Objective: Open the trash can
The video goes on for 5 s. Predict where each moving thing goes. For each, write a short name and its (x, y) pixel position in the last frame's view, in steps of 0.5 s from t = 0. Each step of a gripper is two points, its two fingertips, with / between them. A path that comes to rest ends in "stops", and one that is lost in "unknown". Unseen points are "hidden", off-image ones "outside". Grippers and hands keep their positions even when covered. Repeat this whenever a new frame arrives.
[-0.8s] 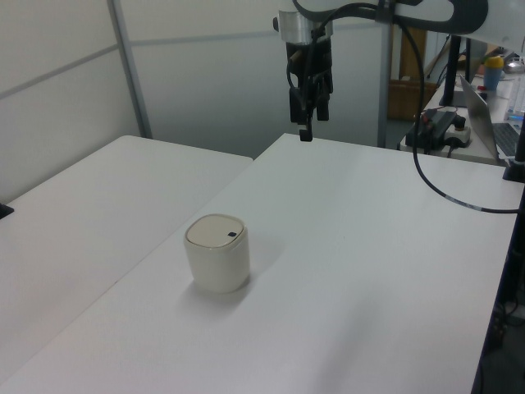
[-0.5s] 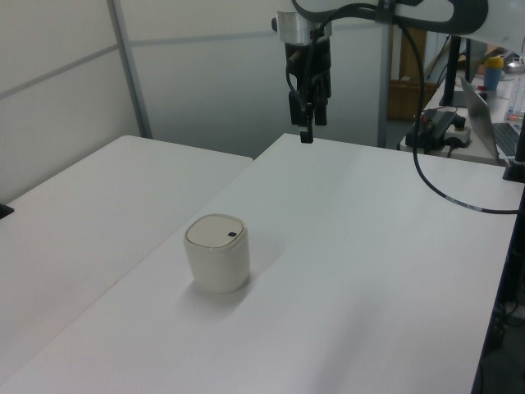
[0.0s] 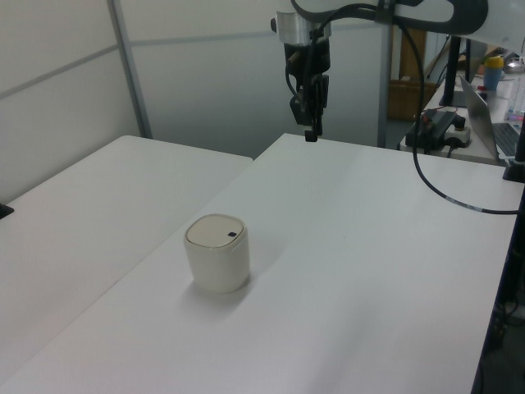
cream trash can lid: (215, 231) (215, 231) (215, 231) (215, 231) (215, 231) (214, 230) (200, 215) (194, 208) stops
black robot gripper: (311, 140)/(317, 135) (287, 153)/(291, 148) (262, 172)/(264, 169) (233, 210)/(236, 207) (231, 229)/(233, 226) (230, 233)/(233, 230) (230, 213)/(233, 210) (245, 183)/(249, 179) (275, 156)/(286, 143) (282, 146)/(298, 130) (288, 140)/(308, 120)

